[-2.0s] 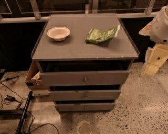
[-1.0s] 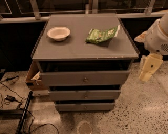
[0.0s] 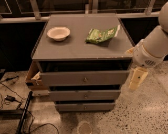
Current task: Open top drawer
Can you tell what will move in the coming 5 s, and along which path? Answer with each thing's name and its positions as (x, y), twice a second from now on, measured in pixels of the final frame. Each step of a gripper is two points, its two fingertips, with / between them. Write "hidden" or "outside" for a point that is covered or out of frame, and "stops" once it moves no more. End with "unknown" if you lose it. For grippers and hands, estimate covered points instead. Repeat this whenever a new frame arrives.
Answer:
robot gripper: (125, 53)/(131, 91) (125, 59)/(129, 96) (124, 65)/(127, 100) (123, 67)/(124, 100) (123, 67)/(124, 101) (120, 67)/(120, 99) (118, 67)/(116, 98) (113, 66)/(112, 96) (109, 65)/(108, 94) (104, 65)/(105, 92) (102, 65)/(103, 91)

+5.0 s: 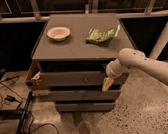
grey top drawer: (85, 74) (85, 74) (85, 74) (85, 74) (85, 74) (85, 75) (85, 77) stops
robot gripper: (102, 65)/(103, 91) (102, 66)/(104, 93) (103, 68)/(105, 94) (103, 68)/(107, 96) (104, 69)/(109, 98) (104, 71)/(112, 100) (104, 74)/(115, 102) (106, 78)/(120, 104) (107, 83)/(124, 107) (107, 80)/(122, 106) (108, 74)/(121, 102)

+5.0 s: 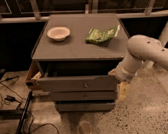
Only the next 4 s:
grey top drawer: (85, 77) (85, 77) (85, 77) (85, 77) (85, 77) (85, 77) (85, 78) (85, 80) (85, 84)
robot gripper: (108, 74)/(121, 102) (109, 69)/(119, 97) (109, 67)/(117, 93) (108, 67)/(117, 93) (108, 70)/(116, 95) (108, 72)/(116, 97) (110, 74)/(118, 99) (113, 78)/(123, 104) (117, 85)/(129, 110)

